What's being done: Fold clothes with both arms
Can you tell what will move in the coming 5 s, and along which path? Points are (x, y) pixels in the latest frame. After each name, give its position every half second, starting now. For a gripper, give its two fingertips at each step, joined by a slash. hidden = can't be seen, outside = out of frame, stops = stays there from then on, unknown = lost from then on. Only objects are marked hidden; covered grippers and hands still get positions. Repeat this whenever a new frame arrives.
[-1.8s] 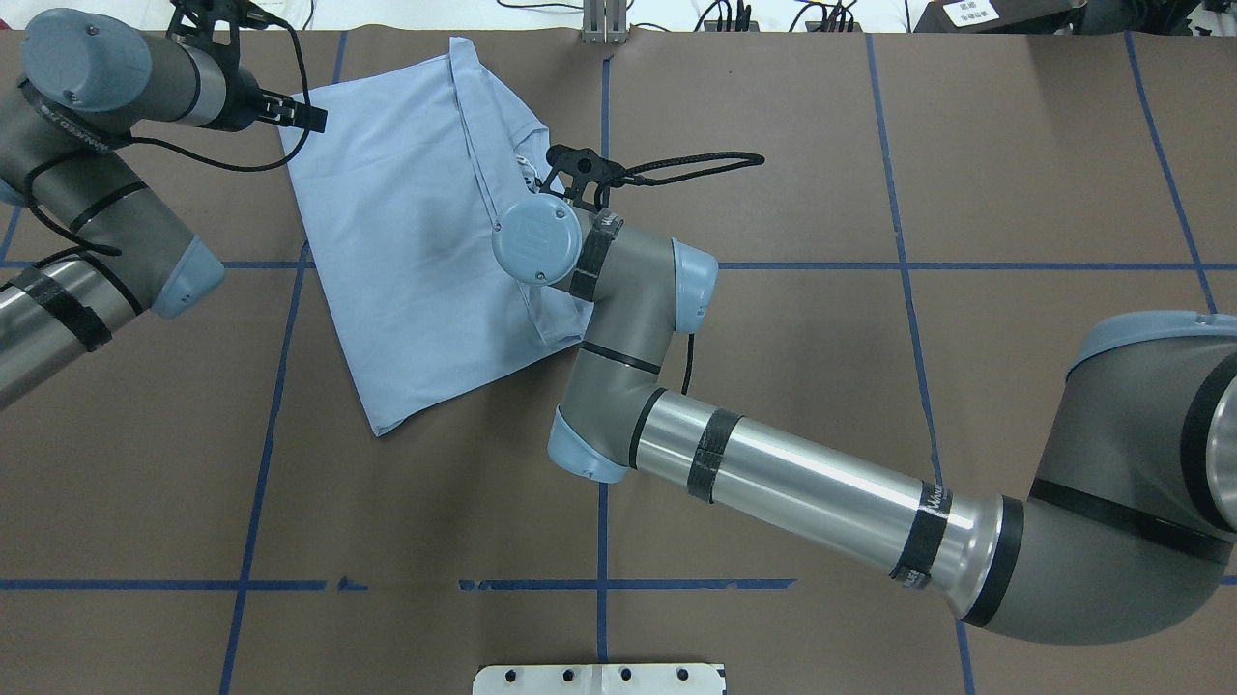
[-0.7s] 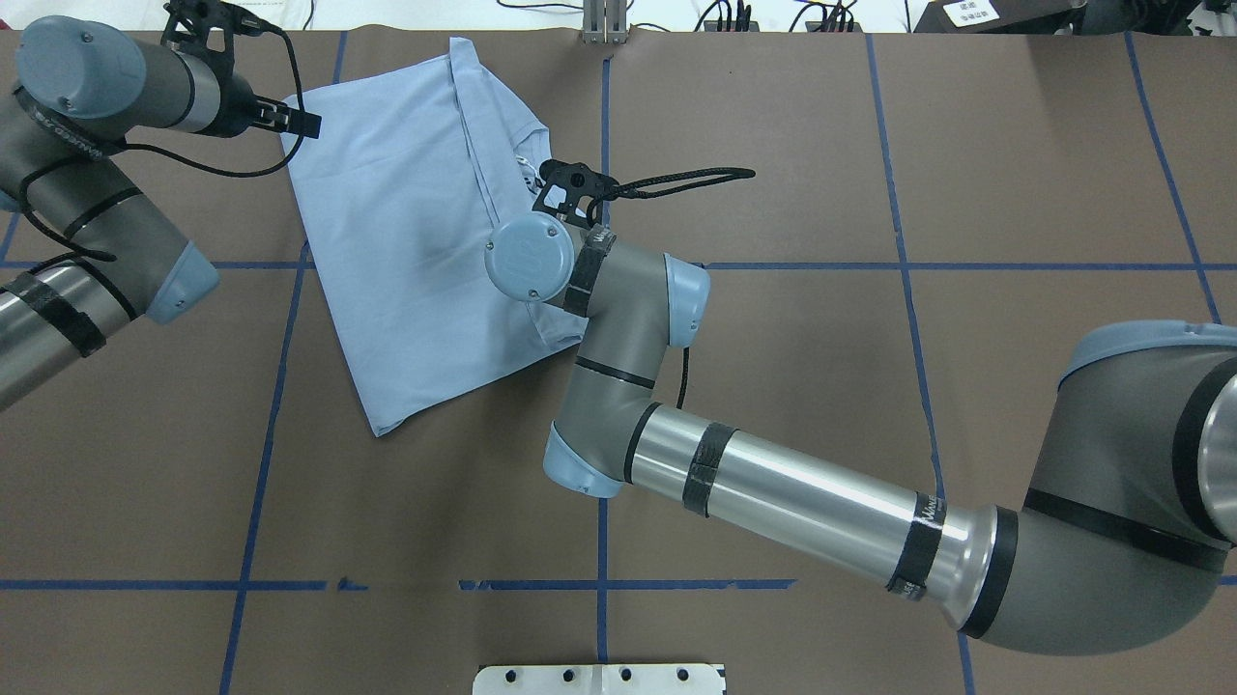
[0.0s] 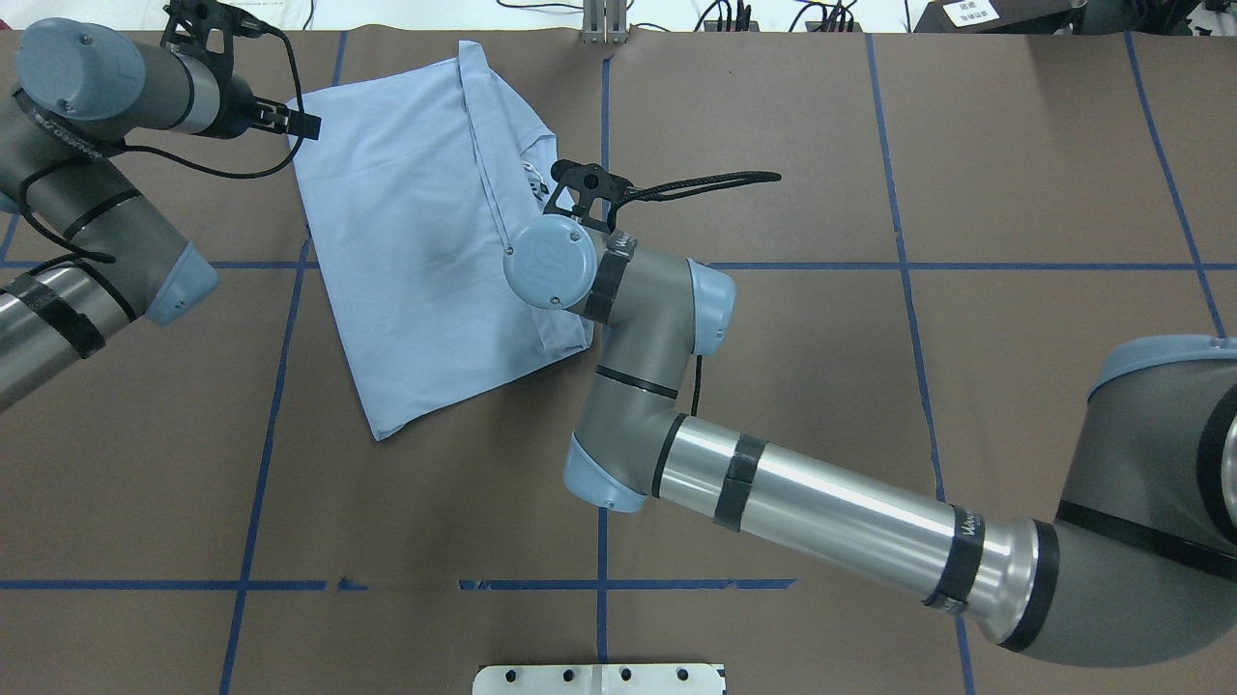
light blue T-shirt: (443, 237) (503, 285) (590, 359) (622, 382) stops
robot's right gripper: (583, 260)/(585, 261) (641, 331)/(642, 331) (731, 431)/(732, 431) (754, 449)/(764, 450) (706, 499)/(775, 492) (698, 546)/(750, 527) (705, 539)/(739, 524) (704, 535)/(737, 518) (702, 544)/(731, 529) (710, 540)/(719, 535) (704, 521)/(705, 520)

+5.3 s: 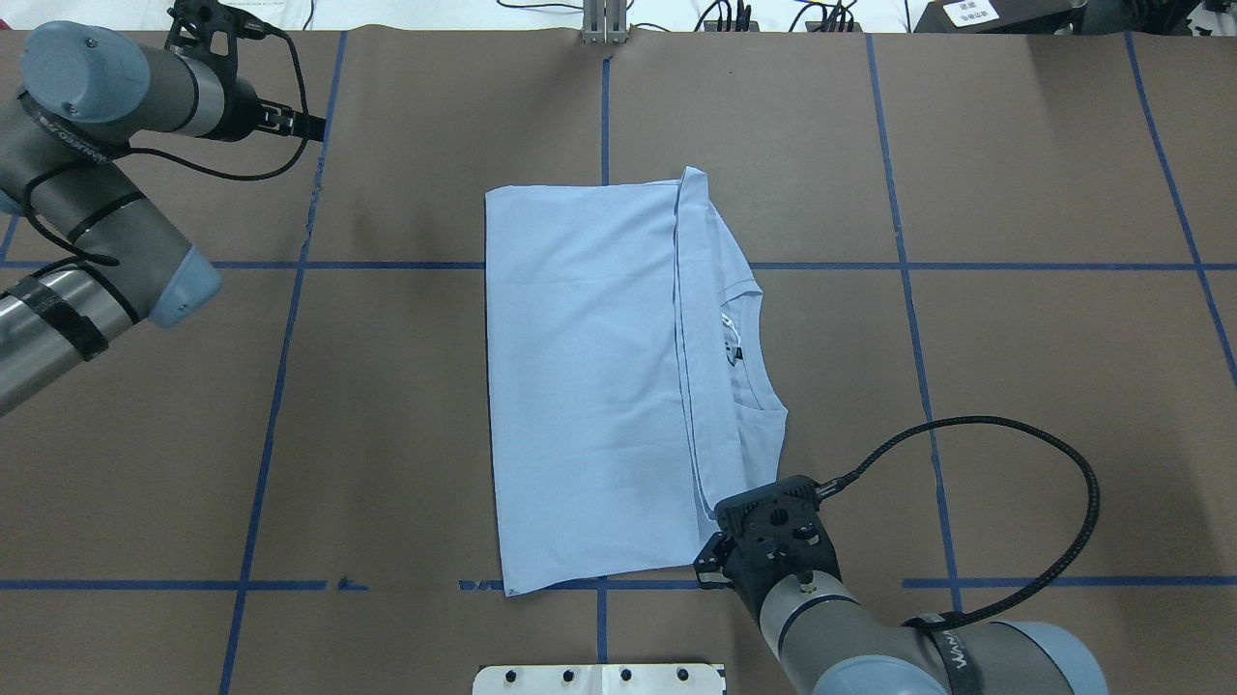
light blue T-shirt: (622, 382) (635, 391) (646, 400) stops
robot's left gripper: (257, 112)/(321, 130) (259, 114)/(322, 131) (259, 114)/(323, 132) (263, 112)/(327, 129) (340, 171)/(401, 173) (449, 349)/(513, 340) (494, 506)/(562, 491) (505, 565)/(563, 551) (515, 575)/(567, 562) stops
robot's right gripper: (731, 517)/(732, 517) (806, 530)/(808, 530) (821, 548)/(824, 548) (789, 538)/(824, 541) (729, 473)/(805, 484) (729, 439)/(800, 456) (736, 421)/(806, 442) stops

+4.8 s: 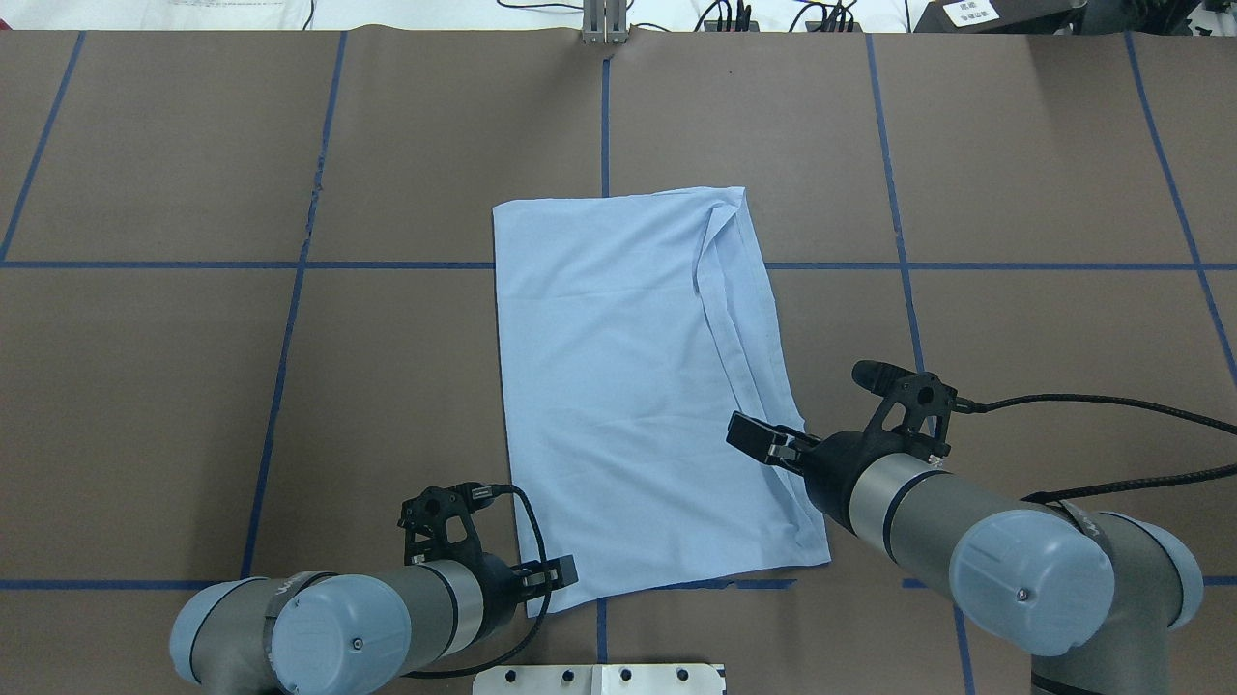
robot's left gripper: (518, 580)/(569, 568) (522, 581)/(572, 569) (531, 580)/(577, 569) (550, 576)/(565, 572) (559, 572)/(560, 571) (559, 572)/(561, 571) (559, 571)/(561, 571) (559, 570)/(561, 569) (560, 569)/(561, 569) (562, 567)/(563, 566) (534, 571)/(536, 571)
robot's right gripper: (734, 421)/(803, 442) (734, 421)/(803, 442) (735, 422)/(804, 443) (735, 424)/(803, 447) (731, 440)/(782, 473) (735, 490)/(788, 526) (732, 523)/(784, 559) (725, 525)/(775, 559) (723, 523)/(754, 545) (727, 525)/(731, 528) (719, 511)/(723, 515)

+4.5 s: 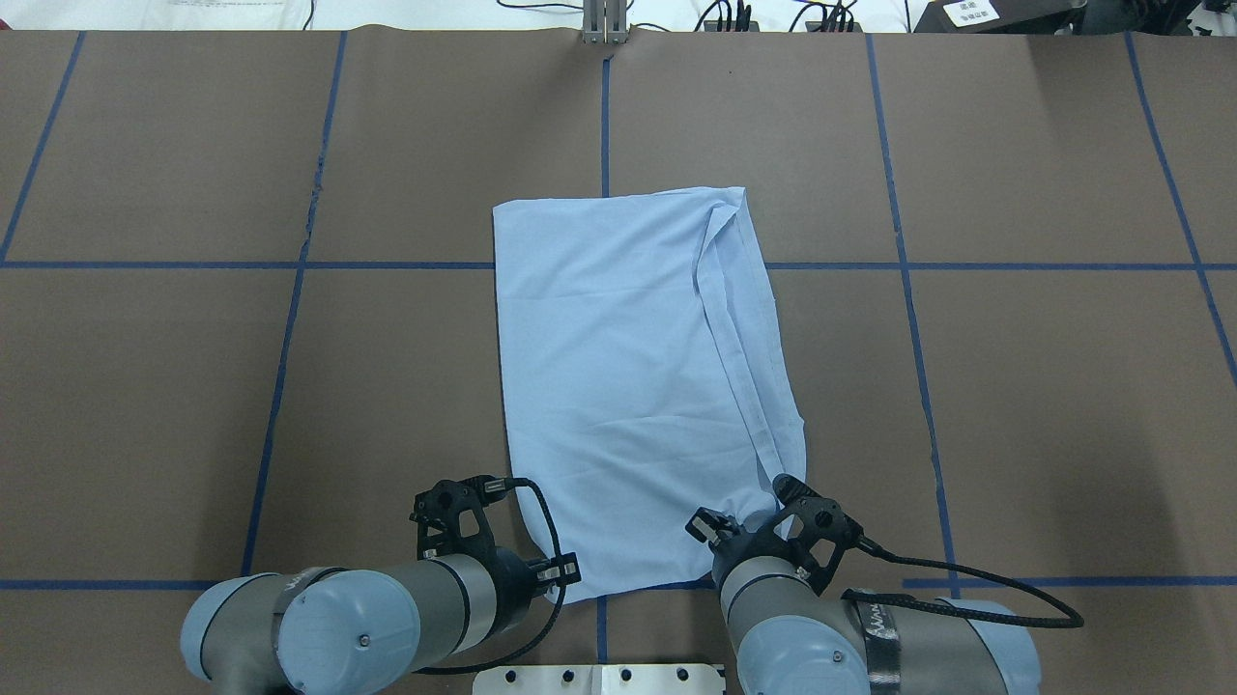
light blue T-shirt: (646, 396) (632, 397) (619, 398) (605, 400) (601, 386) (596, 373) (591, 359) stops
robot's left gripper: (562, 567)/(563, 566) (533, 571)/(535, 571) (497, 572)/(499, 572) (490, 456)/(492, 456) (485, 365)/(487, 365) (482, 302)/(483, 302) (482, 290)/(483, 290) (466, 281)/(496, 279) (421, 260)/(490, 263) stops
robot's right gripper: (727, 525)/(731, 528) (719, 511)/(723, 515) (723, 519)/(728, 523) (680, 454)/(684, 458) (659, 369)/(663, 372) (649, 315)/(652, 318) (649, 300)/(653, 303) (639, 279)/(676, 299) (603, 327)/(674, 342) (617, 336)/(686, 338) (668, 259)/(734, 258)

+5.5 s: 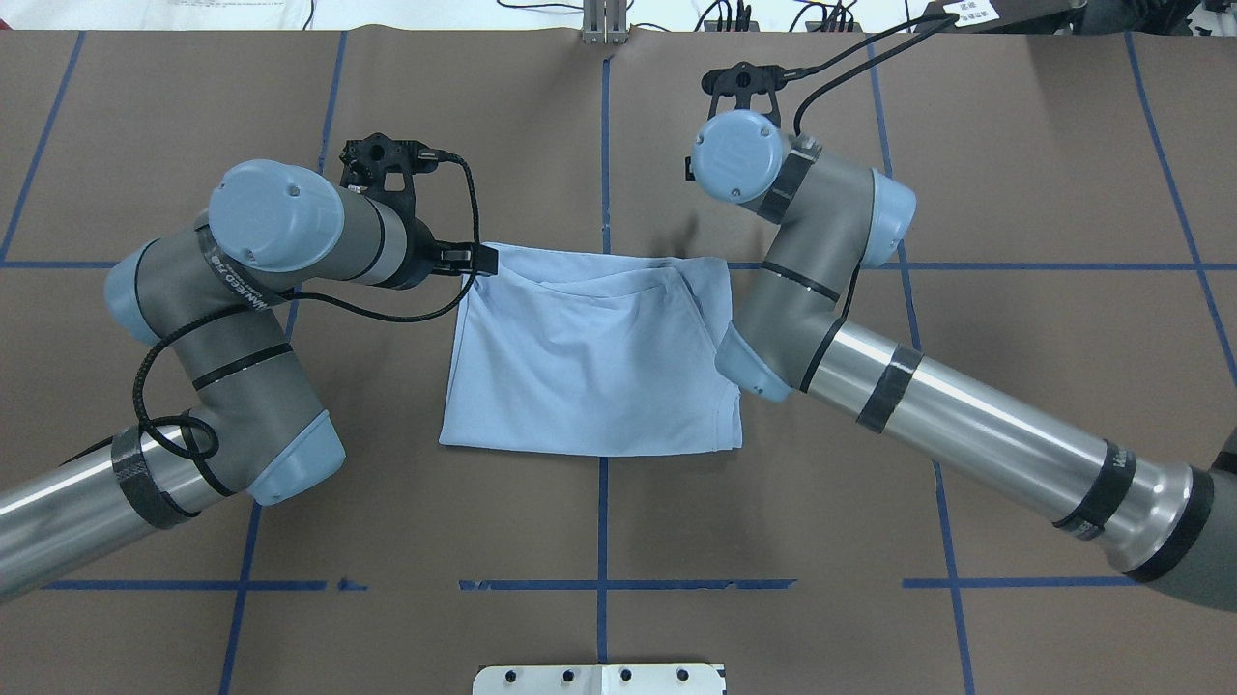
robot's left gripper: (418, 264)/(487, 268) (440, 293)/(507, 296) (466, 301)/(532, 303) (440, 249)/(505, 249) (405, 209)/(471, 210) (321, 156)/(396, 170) (12, 81)/(105, 124) outside outside outside outside
robot's right gripper: (716, 172)/(783, 169) (696, 150)/(764, 152) (694, 151)/(762, 153) (695, 152)/(763, 154) (700, 159)/(767, 160) (780, 159)/(850, 155) (1055, 138)/(1129, 120) outside outside stops

